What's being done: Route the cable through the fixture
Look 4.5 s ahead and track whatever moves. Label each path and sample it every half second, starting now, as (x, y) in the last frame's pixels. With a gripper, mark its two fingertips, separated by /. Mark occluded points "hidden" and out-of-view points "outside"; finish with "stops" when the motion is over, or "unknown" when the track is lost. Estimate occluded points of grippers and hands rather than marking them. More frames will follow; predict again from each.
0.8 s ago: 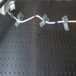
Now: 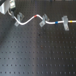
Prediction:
white cable with colored bands: (38, 17) (38, 16) (37, 16) (37, 17) (36, 17) (37, 17) (37, 17) (37, 16) (39, 17) (41, 17)
robot gripper: (13, 18)/(14, 17) (12, 16)/(13, 15) (12, 12)/(13, 11) (12, 8)/(12, 7) (12, 7)/(13, 6) (14, 7)/(14, 6) (15, 7)/(16, 6) (15, 8)/(16, 7) (16, 13)/(16, 12) (14, 18)/(15, 16)

